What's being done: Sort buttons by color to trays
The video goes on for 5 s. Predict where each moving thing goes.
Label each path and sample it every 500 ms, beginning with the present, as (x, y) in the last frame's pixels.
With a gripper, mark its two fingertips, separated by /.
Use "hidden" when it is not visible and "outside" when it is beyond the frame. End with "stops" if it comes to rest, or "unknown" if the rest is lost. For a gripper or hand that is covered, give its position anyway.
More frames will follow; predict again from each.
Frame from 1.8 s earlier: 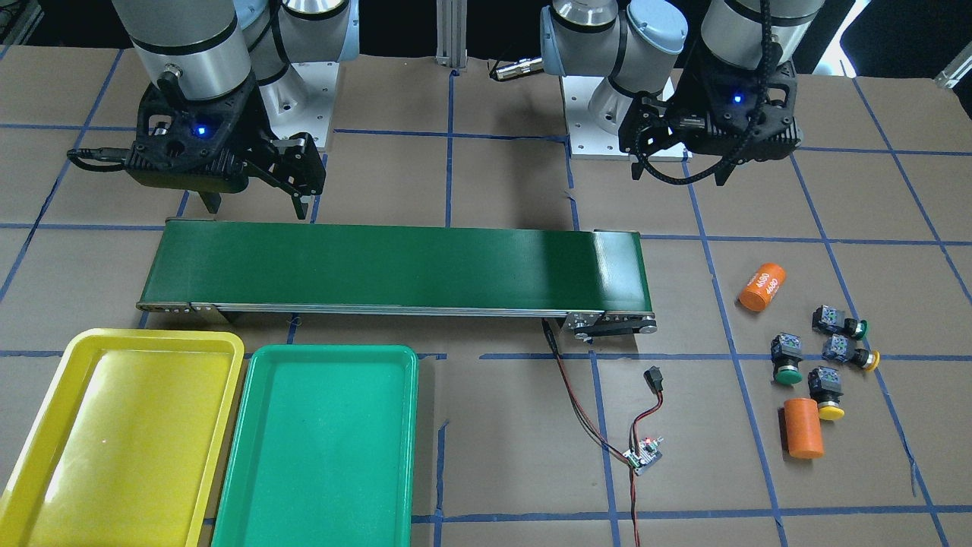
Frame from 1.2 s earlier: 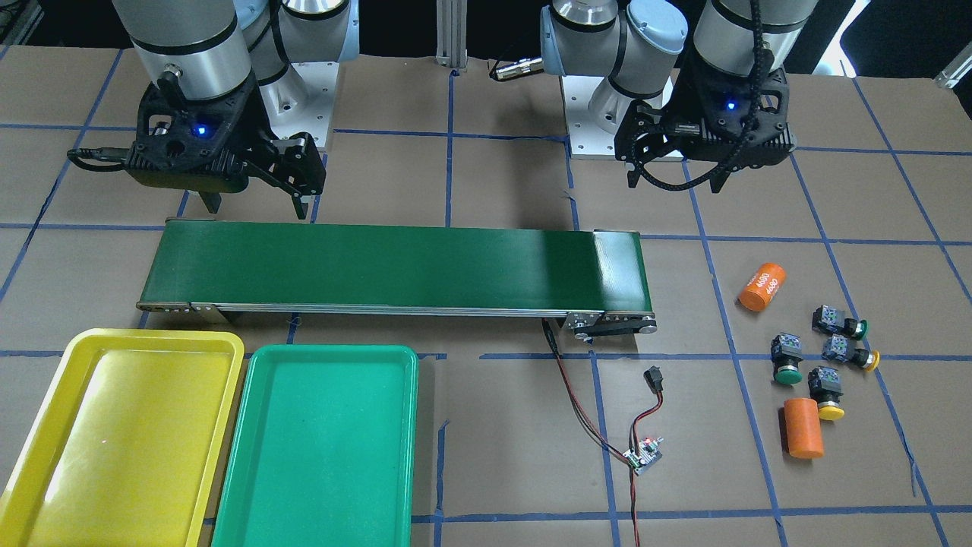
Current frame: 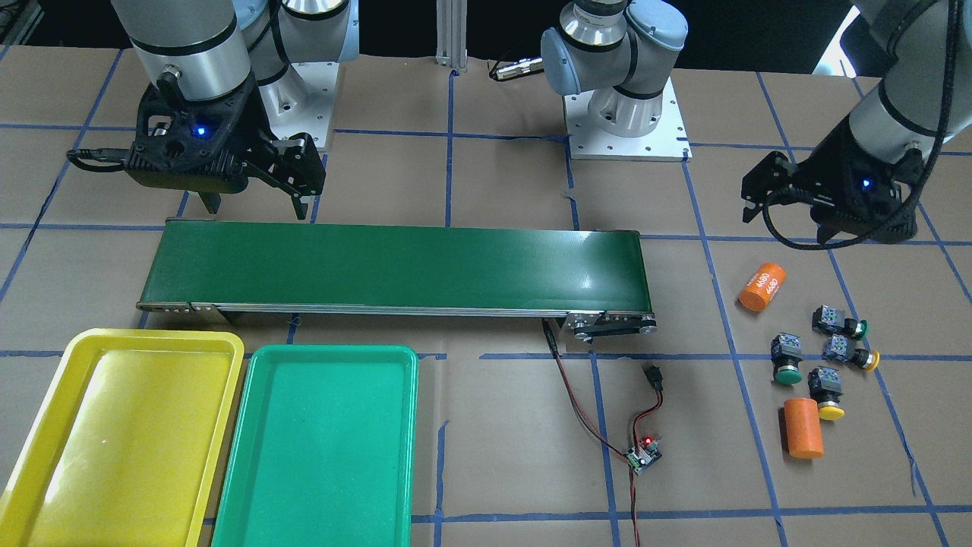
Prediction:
orange cylinder with white lettering: (762, 286) (762, 286) (762, 286) (762, 286) (762, 285) (762, 284) (762, 283) (697, 275) (630, 267) (576, 261) (566, 260)
robot's left gripper: (826, 258)/(758, 238) (859, 275)/(791, 259) (822, 275)/(767, 251) (808, 290)/(761, 263) (776, 290)/(733, 263) (776, 304)/(742, 283) (766, 294)/(741, 278) (666, 275)/(645, 254) (598, 266)/(581, 244) (622, 277)/(588, 240) (745, 312)/(691, 272)

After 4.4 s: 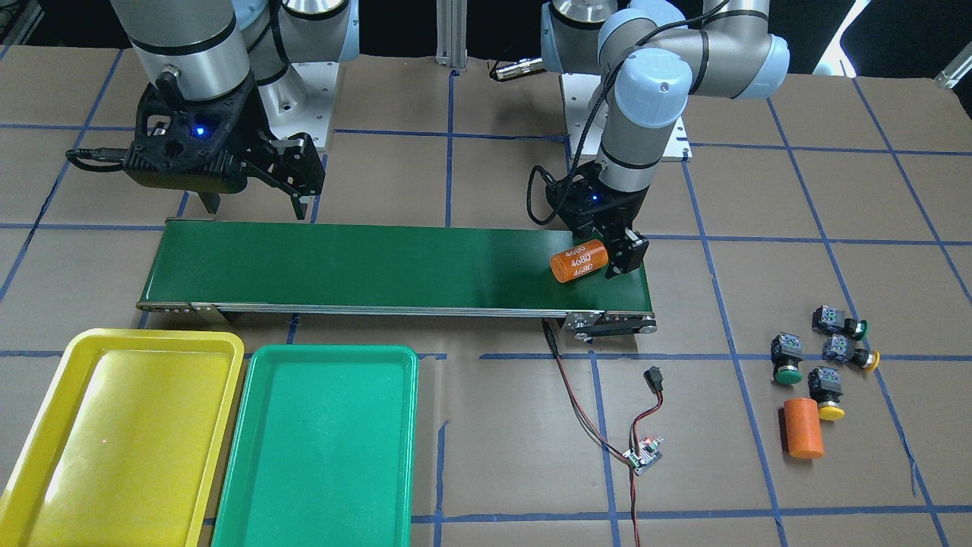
orange cylinder with white lettering: (579, 261) (568, 260) (560, 260) (549, 260) (536, 260) (526, 260) (515, 259) (504, 259) (493, 258) (483, 258) (474, 258)
green push button: (787, 359) (787, 359) (787, 359) (787, 359) (787, 359) (787, 359) (755, 341) (716, 320) (643, 287) (590, 267) (577, 266)
robot's left gripper: (608, 274)/(580, 240) (711, 298)/(661, 257) (819, 356)/(763, 326) (819, 361)/(771, 338) (797, 358)/(752, 339) (800, 359)/(755, 343) (787, 353)/(766, 347) (739, 324)/(717, 321) (639, 273)/(616, 271) (610, 268)/(571, 266) (712, 325)/(654, 322)

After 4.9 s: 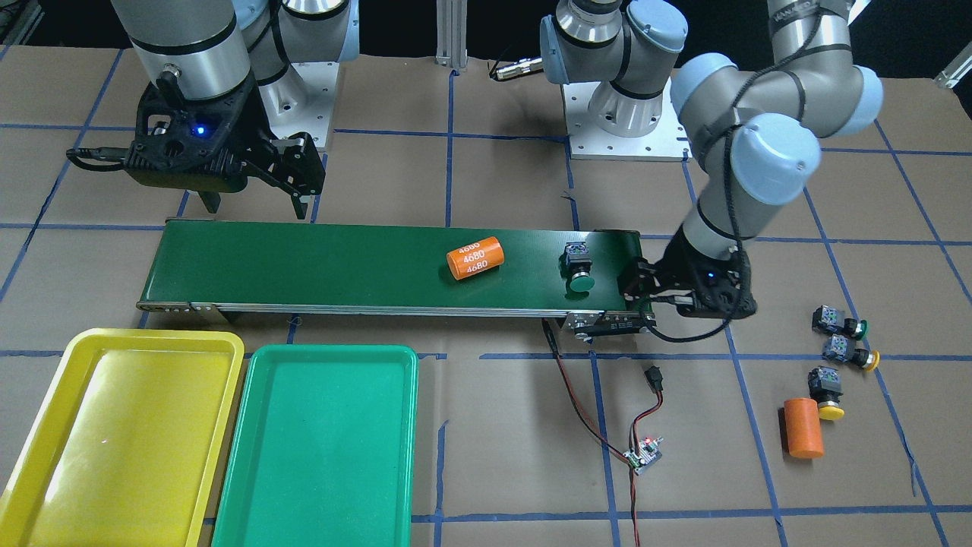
orange cylinder with white lettering: (475, 258) (464, 258) (452, 258) (441, 258) (431, 257) (421, 257) (410, 257) (401, 257) (391, 257) (380, 257) (369, 257)
plain orange cylinder: (802, 427) (795, 423) (788, 419) (781, 415) (685, 335) (635, 300) (590, 270) (579, 268) (569, 266) (559, 266) (549, 266)
green push button: (579, 266) (568, 266) (556, 266) (545, 266) (534, 266) (525, 266) (515, 266) (505, 265) (496, 265) (485, 264) (474, 264)
yellow push button: (826, 394) hidden hidden hidden (826, 394) (826, 394) (826, 394) (826, 394) (826, 394) (826, 394) (797, 377)
robot's left gripper: (692, 313)/(636, 310) (812, 403)/(753, 394) (822, 437)/(768, 426) (782, 416)/(753, 410) (693, 338)/(663, 336) (619, 266)/(590, 266) (615, 267)/(575, 267) (731, 312)/(669, 309) (854, 382)/(794, 374) (855, 398)/(801, 385) (826, 392)/(802, 386)

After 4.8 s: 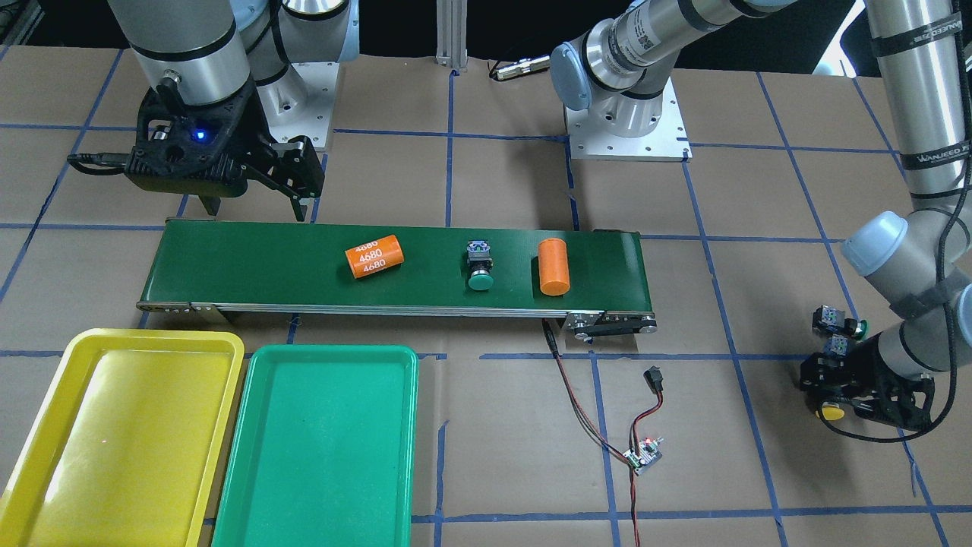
orange cylinder with white lettering: (374, 257) (364, 256) (353, 256) (343, 255) (335, 255) (326, 255) (313, 255) (303, 255) (293, 255) (282, 255) (271, 255)
plain orange cylinder: (553, 266) (543, 265) (533, 265) (523, 264) (515, 264) (507, 264) (493, 264) (483, 264) (473, 264) (464, 264) (454, 263)
green push button: (478, 264) (468, 264) (458, 264) (448, 264) (441, 264) (432, 264) (418, 263) (408, 263) (397, 263) (388, 263) (379, 263)
yellow push button: (826, 394) (756, 354) (686, 315) (616, 276) (603, 277) (591, 280) (578, 280) (567, 280) (557, 280) (547, 279) (538, 278)
robot's left gripper: (841, 397)/(796, 385) (807, 372)/(783, 368) (672, 308)/(647, 306) (623, 268)/(599, 266) (635, 279)/(591, 276) (763, 304)/(704, 300) (875, 354)/(818, 337) (893, 369)/(838, 347) (880, 374)/(828, 350) (870, 370)/(822, 345) (865, 359)/(825, 339)
robot's right gripper: (301, 217)/(221, 212) (301, 217)/(222, 212) (301, 217)/(222, 212) (301, 217)/(222, 212) (301, 217)/(223, 212) (295, 207)/(213, 202) (296, 200)/(216, 195) (304, 215)/(236, 203) (316, 240)/(252, 234) (330, 235)/(275, 235) (347, 231)/(291, 234)

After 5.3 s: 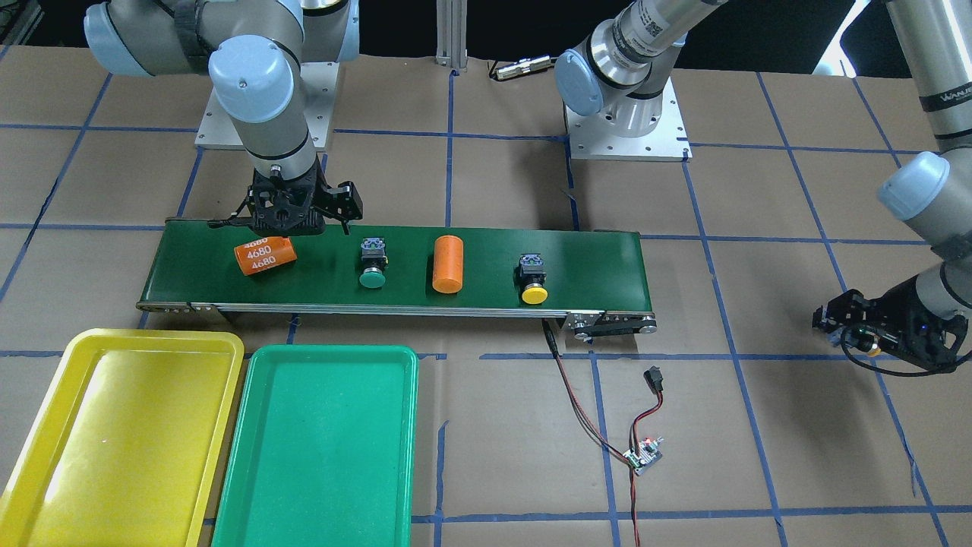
orange cylinder with white lettering: (264, 255) (253, 255) (241, 254) (229, 254) (219, 253) (208, 252) (198, 251) (188, 250) (179, 249) (158, 260) (127, 278)
plain orange cylinder: (448, 263) (436, 263) (424, 263) (412, 263) (402, 262) (392, 262) (383, 261) (375, 261) (367, 261) (352, 261) (340, 261)
green push button: (372, 263) (360, 262) (349, 262) (337, 261) (328, 263) (319, 264) (310, 266) (304, 327) (301, 390) (319, 424) (319, 424)
yellow push button: (532, 278) (520, 278) (508, 278) (497, 278) (487, 278) (478, 277) (468, 277) (459, 277) (450, 277) (436, 276) (424, 276)
yellow push button: (854, 340) (767, 321) (681, 302) (595, 283) (583, 283) (572, 284) (561, 284) (553, 284) (544, 284) (530, 283) (519, 283)
green push button: (838, 324) (838, 324) (838, 324) (838, 324) (838, 324) (838, 324) (838, 324) (838, 324) (837, 322) (781, 303) (697, 293)
robot's left gripper: (847, 340)/(805, 324) (710, 296)/(666, 291) (627, 278)/(584, 278) (630, 279)/(577, 279) (751, 295)/(697, 292) (862, 309)/(810, 293) (874, 327)/(825, 305) (857, 332)/(811, 310) (853, 331)/(812, 312) (779, 307)/(734, 296) (641, 270)/(596, 269)
robot's right gripper: (347, 231)/(291, 234) (348, 232)/(292, 234) (350, 234)/(294, 237) (350, 238)/(295, 240) (352, 239)/(297, 242) (346, 244)/(303, 246) (333, 251)/(308, 252) (326, 287)/(299, 288) (330, 381)/(300, 383) (346, 383)/(283, 388) (329, 351)/(263, 355)

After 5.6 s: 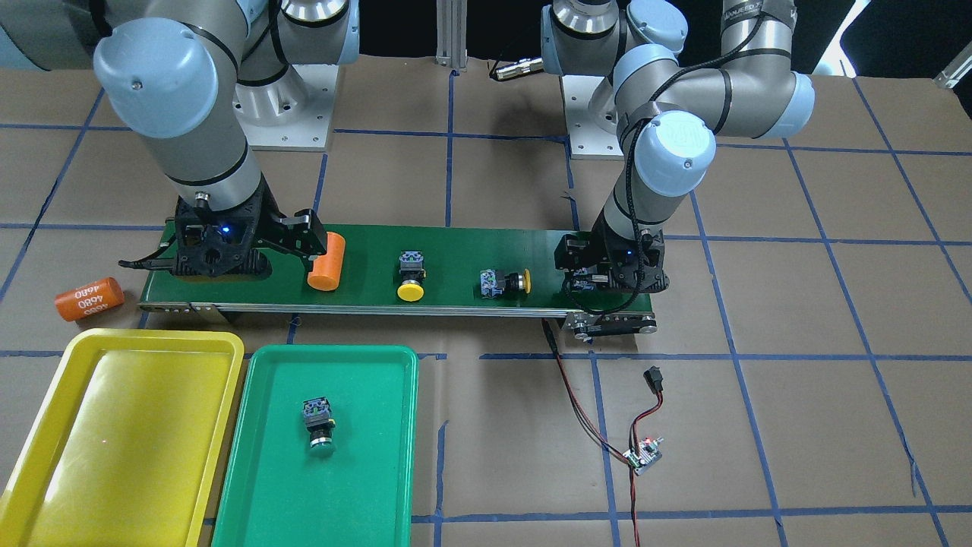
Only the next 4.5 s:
plain orange cylinder: (325, 261) (314, 261) (303, 261) (293, 261) (283, 261) (269, 260) (256, 259) (243, 259) (232, 258) (222, 258)
yellow push button: (410, 275) (398, 275) (386, 275) (377, 275) (368, 275) (353, 274) (340, 273) (329, 273) (319, 274) (310, 275)
yellow push button: (504, 283) (493, 283) (482, 283) (472, 282) (463, 281) (448, 281) (436, 281) (424, 281) (413, 281) (403, 280)
green push button: (594, 280) (583, 280) (572, 280) (562, 280) (554, 280) (538, 280) (525, 280) (513, 280) (503, 280) (492, 280)
robot's left gripper: (617, 276)/(569, 275) (666, 278)/(607, 275) (715, 214)/(646, 207) (726, 193)/(653, 186) (726, 178)/(653, 170) (728, 195)/(653, 189) (725, 184)/(651, 181) stops
robot's right gripper: (310, 268)/(241, 270) (326, 248)/(266, 249) (328, 252)/(269, 255) (330, 251)/(272, 253) (332, 251)/(273, 253) (333, 252)/(274, 254) (336, 251)/(280, 252) (345, 257)/(293, 258) (345, 260)/(297, 262) (329, 266)/(305, 266)

